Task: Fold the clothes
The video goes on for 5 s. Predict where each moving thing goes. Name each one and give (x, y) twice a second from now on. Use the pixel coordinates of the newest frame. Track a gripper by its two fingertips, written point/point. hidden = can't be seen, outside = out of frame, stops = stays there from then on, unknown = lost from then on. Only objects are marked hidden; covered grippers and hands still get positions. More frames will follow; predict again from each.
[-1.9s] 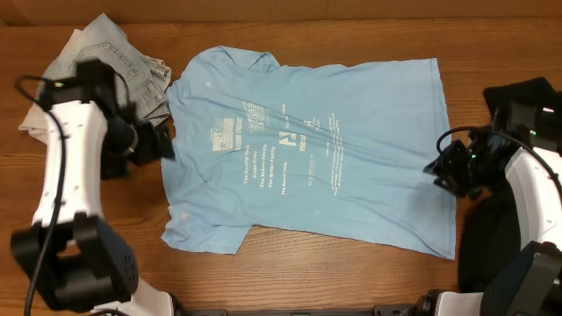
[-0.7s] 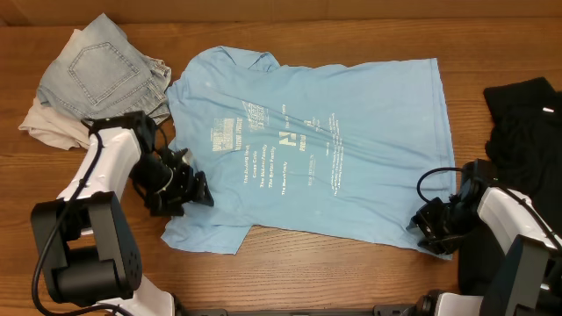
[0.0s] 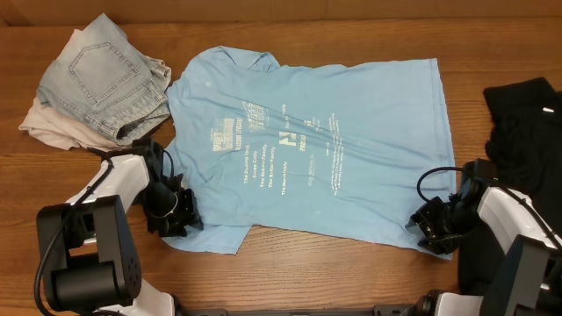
light blue T-shirt: (307, 151) (307, 151) (309, 149) (310, 147) (310, 144) (310, 138) (310, 124) (311, 118) stops
robot's left gripper: (187, 235)/(203, 228) (189, 231)/(190, 231) (182, 202)/(183, 202) (184, 201)/(184, 201) (185, 198)/(185, 198) (174, 201)/(174, 200) (185, 166)/(185, 166) (182, 127)/(182, 127) (187, 138)/(188, 137) (174, 127)/(195, 125) (166, 165)/(200, 164)
robot's right gripper: (408, 227)/(420, 243) (410, 224)/(422, 239) (421, 225)/(438, 245) (424, 238)/(425, 239) (448, 219)/(448, 219) (465, 197)/(465, 197) (470, 166)/(471, 166) (464, 137)/(464, 137) (458, 126)/(458, 126) (436, 104)/(449, 117) (442, 154)/(455, 170)

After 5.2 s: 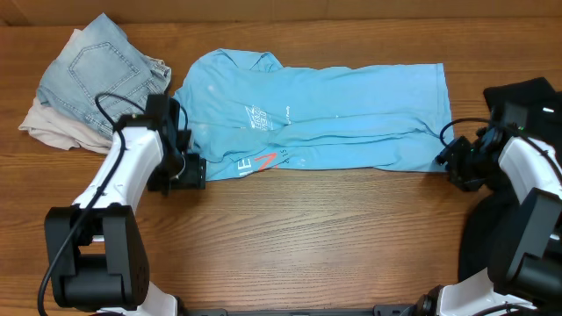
light blue T-shirt: (311, 118) (311, 118) (311, 118) (306, 136) (301, 154) (299, 165) stops
robot's left gripper: (171, 187)/(201, 185) (174, 177)/(202, 172) (174, 181)/(199, 177) (179, 191)/(179, 191) (154, 208)/(164, 205) (156, 108)/(184, 102) (248, 82)/(268, 88) (232, 89)/(254, 93) (238, 86)/(256, 88) (243, 87)/(252, 88) (248, 81)/(248, 81)
robot's right gripper: (435, 162)/(448, 177) (432, 158)/(450, 180) (434, 153)/(449, 171) (437, 172)/(437, 172) (445, 204)/(459, 219) (444, 133)/(461, 150) (435, 127)/(452, 145) (437, 129)/(455, 147) (440, 128)/(458, 146) (440, 126)/(458, 143) (444, 118)/(460, 132)

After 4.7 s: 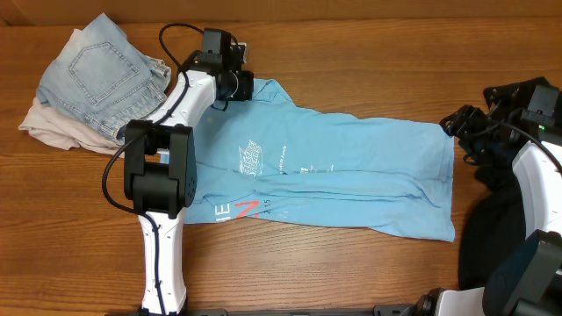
light blue T-shirt: (299, 165) (298, 164) (298, 164) (298, 166) (297, 175) (296, 183) (296, 188) (296, 189) (290, 190) (278, 191) (284, 189)
robot's left gripper: (248, 88)/(248, 88) (241, 68)/(241, 68) (225, 59)/(225, 59) (215, 86)/(215, 86) (183, 86)/(184, 86) (160, 146)/(160, 146) (162, 180)/(162, 180) (149, 174)/(177, 169) (177, 181)/(188, 179) (144, 195)/(149, 193) (141, 186)/(151, 181)
robot's right gripper: (442, 123)/(460, 140) (439, 127)/(454, 140) (440, 123)/(455, 136) (441, 132)/(442, 132) (455, 133)/(455, 133) (459, 169)/(459, 169) (466, 188)/(467, 188) (453, 181)/(477, 199) (429, 192)/(454, 215) (413, 190)/(436, 214) (428, 193)/(428, 193)

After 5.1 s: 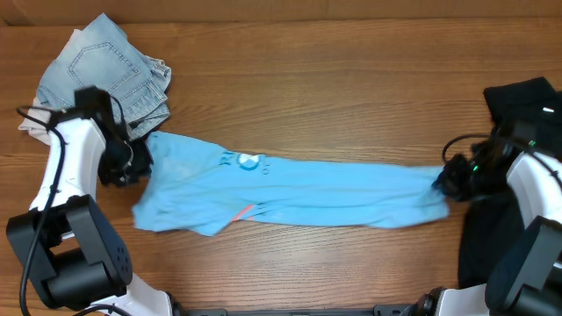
robot's left gripper: (138, 179)/(148, 174) (141, 158)/(152, 152) (149, 156)/(162, 150) (147, 155)/(164, 148) (146, 155)/(164, 147) (146, 154)/(164, 147) (146, 154)/(164, 147) (146, 154)/(164, 146) (148, 153)/(166, 145) (148, 155)/(169, 146) (163, 168)/(199, 158)
robot's right gripper: (436, 186)/(436, 186) (401, 175)/(402, 175) (374, 175)/(385, 181) (396, 179)/(420, 197) (398, 197)/(398, 198) (410, 170)/(410, 170) (342, 173)/(342, 173) (324, 178)/(331, 175) (328, 173)/(348, 169) (312, 214)/(312, 214) (333, 162)/(343, 162)

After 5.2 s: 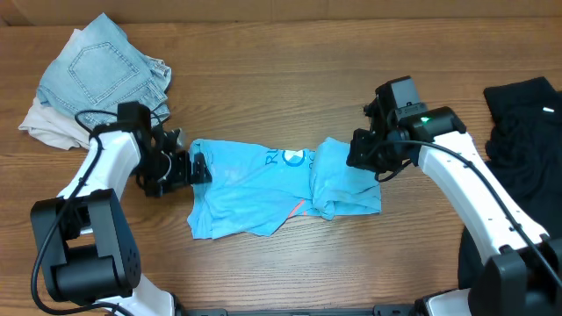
light blue T-shirt: (280, 185) (273, 189) (272, 191) (258, 172) (276, 181) stops
robot's left gripper: (174, 187)/(209, 178) (193, 191)/(226, 185) (218, 191)/(222, 191) (212, 140)/(214, 139) (290, 166)/(303, 170) (271, 139)/(294, 145) (282, 153)/(282, 153) (289, 157)/(290, 158) (272, 183)/(272, 183) (252, 159)/(274, 163) (251, 173)/(270, 174)
robot's right gripper: (349, 161)/(354, 162) (316, 203)/(316, 203) (313, 210)/(314, 210) (350, 176)/(350, 176) (375, 171)/(375, 172) (372, 171)/(378, 175) stops

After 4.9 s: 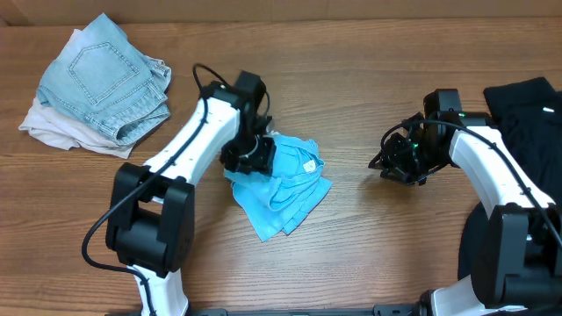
light blue T-shirt: (278, 182) (278, 183) (279, 186) (282, 192) (280, 189) stops
robot's left gripper: (249, 171)/(270, 173) (252, 180)/(255, 180) (273, 204)/(274, 204) (254, 216)/(254, 216) (241, 184)/(270, 190) (244, 193)/(267, 194) (221, 166)/(254, 164) (208, 144)/(244, 144) (208, 142)/(244, 142) (207, 139)/(245, 139) (215, 172)/(249, 173)
robot's right gripper: (371, 167)/(382, 175) (371, 167)/(382, 174) (371, 167)/(382, 174) (360, 157)/(372, 163) (319, 165)/(322, 166) (333, 181)/(335, 182) (304, 135)/(315, 138) (275, 145)/(283, 148) (275, 147)/(275, 147) (295, 159)/(296, 159) (315, 166)/(336, 174)

